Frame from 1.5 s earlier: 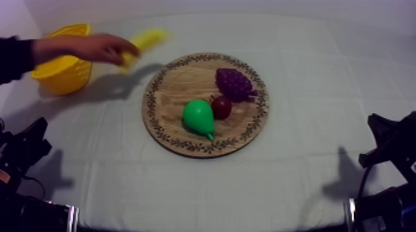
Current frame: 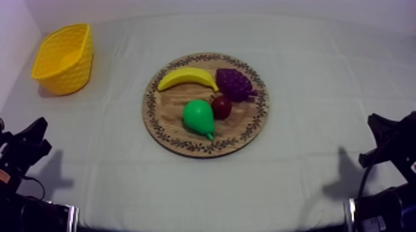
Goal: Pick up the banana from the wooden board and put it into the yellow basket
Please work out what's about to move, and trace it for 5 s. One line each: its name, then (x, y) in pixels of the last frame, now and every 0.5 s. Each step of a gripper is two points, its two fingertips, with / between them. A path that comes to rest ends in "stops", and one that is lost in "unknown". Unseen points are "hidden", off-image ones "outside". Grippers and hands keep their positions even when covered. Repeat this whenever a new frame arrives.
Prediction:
robot's left gripper: (45, 121)/(45, 121) (45, 121)/(45, 121) (45, 121)/(45, 121) (46, 122)/(46, 122) (37, 113)/(37, 113) (17, 52)/(17, 52) outside outside (171, 21)/(171, 21) (162, 24)/(169, 44) (164, 17)/(179, 54)

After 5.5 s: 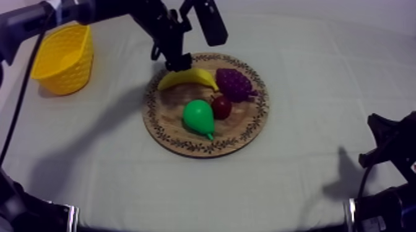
yellow banana: (188, 76) (188, 76) (187, 76) (182, 67) (158, 30) (97, 6) (63, 12) (61, 33) (63, 45) (64, 53) (65, 62)
robot's left gripper: (176, 36)/(189, 71) (187, 57)/(198, 88) (187, 62)/(195, 85) (186, 71)/(191, 83) (161, 36)/(168, 47) outside (58, 13)/(68, 18) (50, 28)/(61, 31) (36, 24)/(58, 28) (13, 16)/(34, 13) outside/(4, 42)

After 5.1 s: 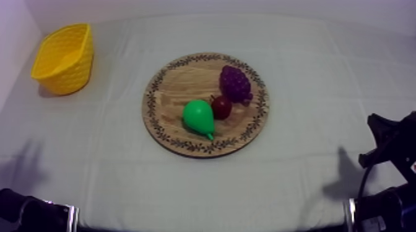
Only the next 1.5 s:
robot's left gripper: outside outside/(1, 84) (29, 113)/(29, 113) (45, 128)/(45, 128)

